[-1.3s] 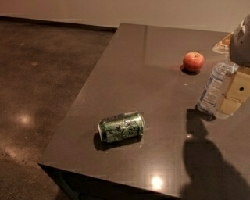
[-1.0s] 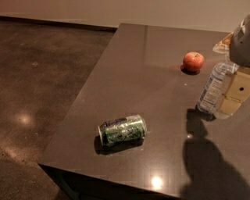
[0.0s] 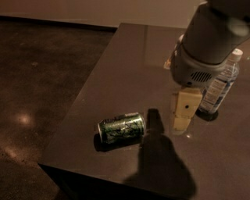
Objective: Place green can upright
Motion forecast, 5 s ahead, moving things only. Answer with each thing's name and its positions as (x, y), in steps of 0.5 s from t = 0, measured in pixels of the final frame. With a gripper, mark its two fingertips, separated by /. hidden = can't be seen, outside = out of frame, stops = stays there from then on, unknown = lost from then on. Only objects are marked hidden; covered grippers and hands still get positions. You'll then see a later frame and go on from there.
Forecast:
green soda can: (121, 128) (122, 130) (122, 129) (122, 129) (123, 131) (122, 129) (121, 129) (124, 115) (126, 102) (126, 90) (125, 86)
robot gripper: (177, 133)/(166, 67) (153, 141)/(145, 76) (137, 151)/(129, 87) (125, 161)/(118, 97) (119, 165)/(112, 105) (114, 155)/(111, 114) (112, 146)/(110, 120) (111, 129)/(110, 105) (109, 112)/(110, 90) (105, 96)/(109, 76) (104, 87)/(110, 70)

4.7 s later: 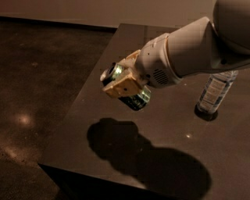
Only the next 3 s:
green soda can: (126, 87) (124, 86) (123, 88) (122, 93) (121, 96) (121, 98) (120, 98)
robot gripper: (104, 90)/(109, 72) (104, 85)/(110, 68) (105, 86)/(112, 69) (106, 90)/(113, 73) (107, 94)/(115, 77) (107, 96)/(115, 78) (105, 96)/(114, 78)

